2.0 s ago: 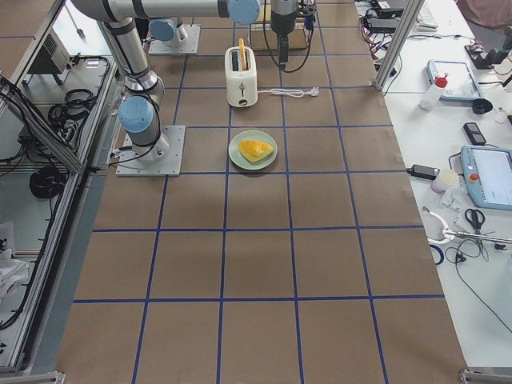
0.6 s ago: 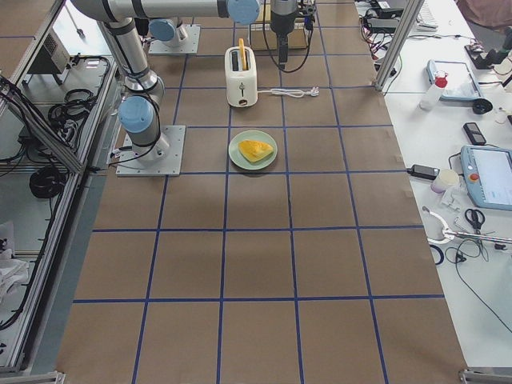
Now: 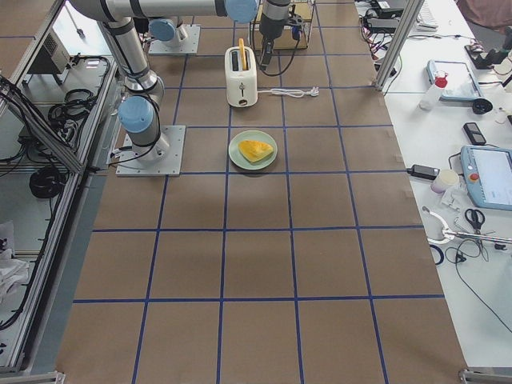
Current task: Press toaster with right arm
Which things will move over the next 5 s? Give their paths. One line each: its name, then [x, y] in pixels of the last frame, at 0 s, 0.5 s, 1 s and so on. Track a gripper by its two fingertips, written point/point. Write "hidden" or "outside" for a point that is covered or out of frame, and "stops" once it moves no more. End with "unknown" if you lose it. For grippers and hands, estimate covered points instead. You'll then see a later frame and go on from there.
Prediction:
robot's right gripper: [264, 59]/[263, 71] [250, 69]/[250, 70] [242, 73]/[242, 73] [240, 78]/[240, 79] [246, 78]/[246, 78] [244, 81]/[244, 81] [242, 85]/[242, 85] [243, 87]/[243, 87] [243, 90]/[243, 90] [243, 93]/[243, 93] [243, 95]/[243, 95]

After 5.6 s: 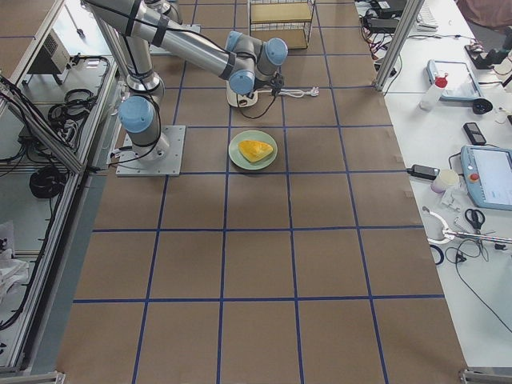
robot's right gripper: [248, 93]/[248, 93] [253, 87]/[253, 87] [262, 79]/[262, 79] [274, 69]/[274, 70] [283, 62]/[284, 69] [288, 52]/[290, 68] [295, 48]/[300, 64] [298, 46]/[302, 63] [291, 49]/[292, 66] [291, 55]/[292, 71] [290, 57]/[291, 72]

